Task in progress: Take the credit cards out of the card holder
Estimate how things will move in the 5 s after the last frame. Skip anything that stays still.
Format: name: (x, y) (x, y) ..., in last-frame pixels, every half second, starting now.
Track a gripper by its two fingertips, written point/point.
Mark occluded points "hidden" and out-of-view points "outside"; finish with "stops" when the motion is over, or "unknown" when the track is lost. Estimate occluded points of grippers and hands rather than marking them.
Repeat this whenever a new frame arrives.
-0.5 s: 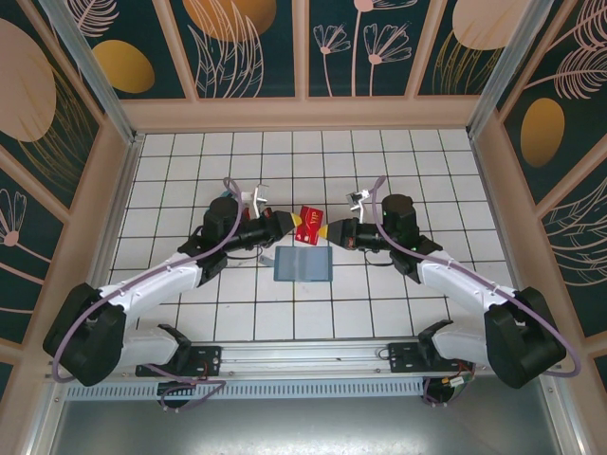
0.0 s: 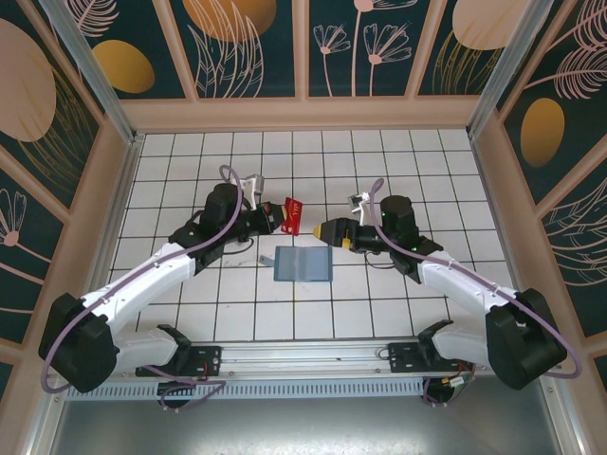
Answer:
red VIP credit card: (291, 216) hidden hidden hidden hidden (242, 221) stops
robot's left gripper: (286, 211)/(286, 211) (254, 203)/(255, 203) (245, 209)/(245, 210) (249, 213)/(250, 214) (242, 212)/(251, 217) (222, 193)/(255, 204) (184, 204)/(221, 194) (144, 241)/(174, 219) (138, 232)/(167, 214) (146, 214)/(177, 200) (158, 210)/(190, 202)
robot's right gripper: (315, 231)/(329, 232) (316, 231)/(332, 230) (319, 229)/(334, 228) (320, 228)/(336, 228) (320, 228)/(336, 228) (324, 224)/(342, 226) (361, 202)/(388, 209) (404, 200)/(437, 208) (416, 203)/(449, 211) (413, 206)/(445, 210) (411, 203)/(443, 206)

